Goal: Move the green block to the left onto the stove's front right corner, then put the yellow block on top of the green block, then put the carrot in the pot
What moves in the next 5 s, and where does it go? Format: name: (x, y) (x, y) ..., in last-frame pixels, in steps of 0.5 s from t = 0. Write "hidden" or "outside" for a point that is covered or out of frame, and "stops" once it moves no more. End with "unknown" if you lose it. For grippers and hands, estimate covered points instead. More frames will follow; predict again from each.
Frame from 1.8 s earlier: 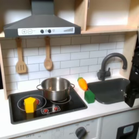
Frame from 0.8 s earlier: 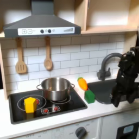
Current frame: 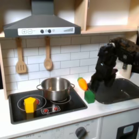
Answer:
gripper: (101, 87) (93, 78) (84, 72) (75, 65) (72, 62) (67, 58) (63, 51) (59, 47) (55, 45) (55, 41) (60, 38)

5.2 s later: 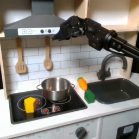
gripper: (60, 37) (52, 34) (51, 32) (54, 32) (53, 33) (51, 32) (54, 36) (64, 43) (76, 60) (88, 75) (105, 82)

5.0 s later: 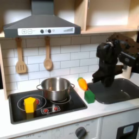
gripper: (105, 82) (120, 89) (127, 95) (128, 96) (128, 96) (126, 93) (123, 93) (126, 93) (128, 92) (121, 91) (115, 87)

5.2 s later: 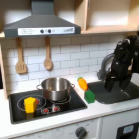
gripper: (115, 87) (115, 87) (113, 88) (107, 88) (102, 90) (96, 90) (95, 91) (94, 90) (94, 90) (93, 91) (92, 92)

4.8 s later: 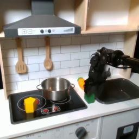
green block: (89, 97) (89, 97) (89, 97) (89, 97) (89, 97) (89, 97) (88, 96) (86, 96) (85, 95) (81, 96) (81, 99)
gripper: (93, 91) (91, 92) (89, 93) (89, 94) (90, 95) (90, 95) (88, 94) (86, 93) (85, 92) (81, 93) (81, 96)

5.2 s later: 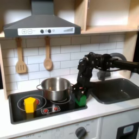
gripper: (81, 97) (82, 99) (82, 97) (78, 92) (74, 91) (66, 88) (61, 90) (62, 95) (61, 96) stops

